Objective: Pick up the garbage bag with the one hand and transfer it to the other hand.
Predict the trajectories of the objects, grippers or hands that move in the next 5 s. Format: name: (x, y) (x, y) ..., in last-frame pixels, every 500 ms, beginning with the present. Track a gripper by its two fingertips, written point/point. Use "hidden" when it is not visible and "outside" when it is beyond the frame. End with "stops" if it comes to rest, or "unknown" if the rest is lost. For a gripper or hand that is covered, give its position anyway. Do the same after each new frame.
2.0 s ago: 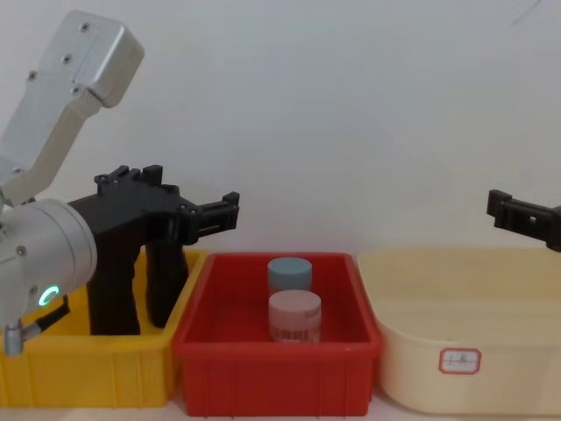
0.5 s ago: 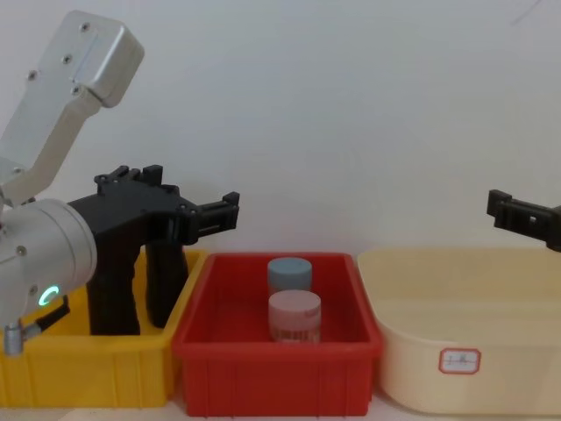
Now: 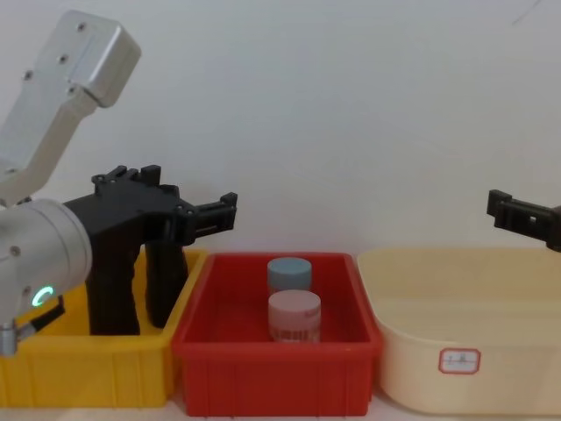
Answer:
black garbage bag roll: (111, 282) (111, 282) (111, 282) (111, 282) (111, 282) (111, 282) (111, 282) (111, 282) (116, 281) (115, 257) (120, 180)
robot's left gripper: (158, 173)/(231, 203) (127, 185)/(197, 213) (71, 200)/(140, 223) (40, 200)/(107, 219) (37, 212)/(102, 228) (49, 218)/(113, 235) (72, 219)/(133, 236) (89, 236)/(149, 252) (105, 245)/(145, 256) (108, 233)/(139, 242) (111, 144)/(141, 151)
robot's right gripper: (490, 197)/outside (490, 197)/outside (490, 197)/outside (490, 197)/outside (490, 197)/outside (490, 197)/outside (490, 197)/outside (490, 197)/outside (490, 197)/outside (486, 193)/outside (463, 167)/(535, 146)

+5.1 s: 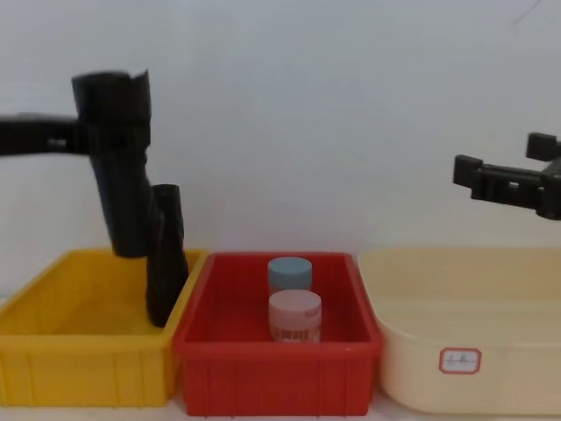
black garbage bag roll: (122, 162) (178, 150) (234, 137) (285, 133) (322, 136) (349, 140) (371, 145) (387, 147) (393, 145) (400, 143) (417, 138)
robot's left gripper: (115, 128)/(145, 134) (158, 89)/(183, 90) (231, 92)/(256, 90) (287, 95)/(311, 94) (327, 92)/(350, 92) (355, 99)/(379, 100) (379, 104)/(406, 103) (392, 104)/(421, 101) (395, 105)/(425, 100) (389, 107)/(438, 99) (352, 110)/(406, 103)
robot's right gripper: (456, 164)/(526, 140) (416, 160)/(474, 122) (379, 192)/(422, 142) (375, 214)/(417, 172) (370, 218)/(415, 189) (350, 230)/(395, 204) (329, 226)/(375, 203) (330, 222)/(378, 203) (338, 219)/(372, 206) (347, 202)/(375, 194) (367, 164)/(397, 160)

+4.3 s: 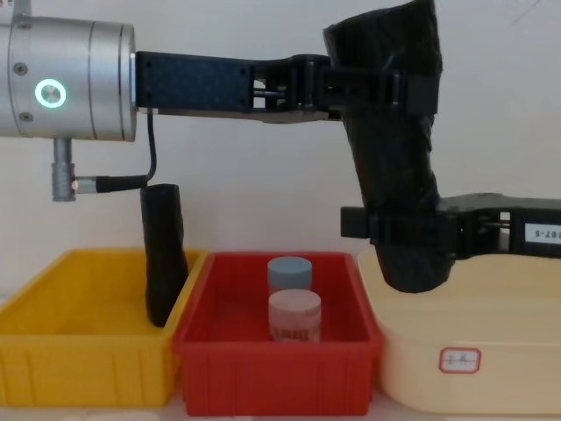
black garbage bag roll: (394, 145) (410, 140) (427, 135) (445, 133) (467, 142) (486, 154) (469, 258) (448, 324) stops
robot's left gripper: (394, 106)/(433, 99) (373, 111)/(429, 103) (311, 105)/(364, 96) (241, 95)/(295, 84) (171, 106)/(227, 94) (142, 139)/(199, 131) (156, 171)/(211, 169) (161, 181)/(216, 181) (162, 183)/(218, 185) stops
robot's right gripper: (342, 215)/(371, 205) (357, 176)/(386, 170) (381, 152)/(411, 150) (397, 156)/(428, 156) (426, 164)/(460, 162) (445, 174)/(479, 171) (453, 198)/(490, 194) (445, 209)/(505, 202) (430, 206)/(488, 197) (368, 214)/(420, 200) (316, 245)/(366, 225)

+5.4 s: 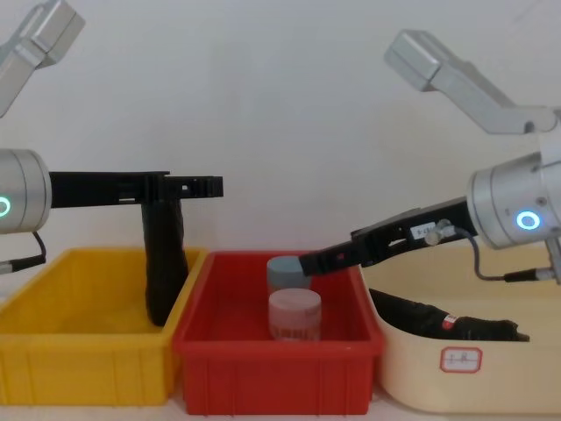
pink-lidded toothpick jar: (295, 334) (295, 334) (295, 334) (295, 334) (295, 334) (296, 333) (296, 324) (295, 312) (319, 234) (376, 166) (433, 179)
robot's right gripper: (300, 262)/(348, 237) (277, 284)/(323, 251) (265, 299)/(309, 263) (258, 310)/(302, 273) (266, 319)/(307, 280) (268, 323)/(307, 284) (273, 319)/(300, 291) (271, 295)/(300, 272) (295, 210)/(329, 198) (361, 129)/(397, 124) (420, 147)/(456, 138)

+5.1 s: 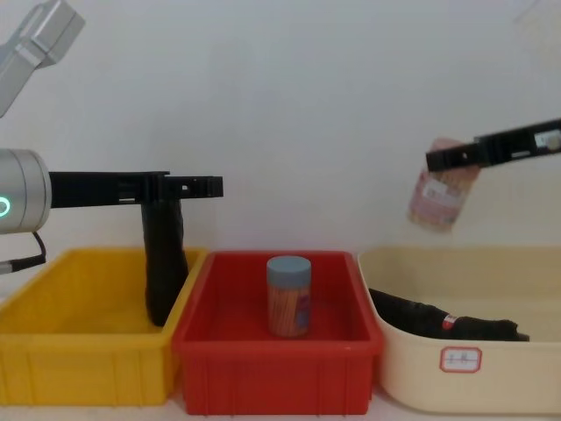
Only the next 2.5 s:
pink-lidded toothpick jar: (444, 185) (458, 229) (473, 272) (488, 307) stops
robot's left gripper: (163, 185)/(218, 186) (163, 185)/(218, 186) (163, 185)/(218, 186) (168, 185)/(223, 186) (195, 187)/(249, 186) (210, 187)/(264, 186)
robot's right gripper: (428, 160)/(464, 150) (454, 217)/(489, 204) (459, 246)/(509, 225) (456, 234)/(510, 213) (438, 186)/(498, 171) (429, 152)/(496, 143)

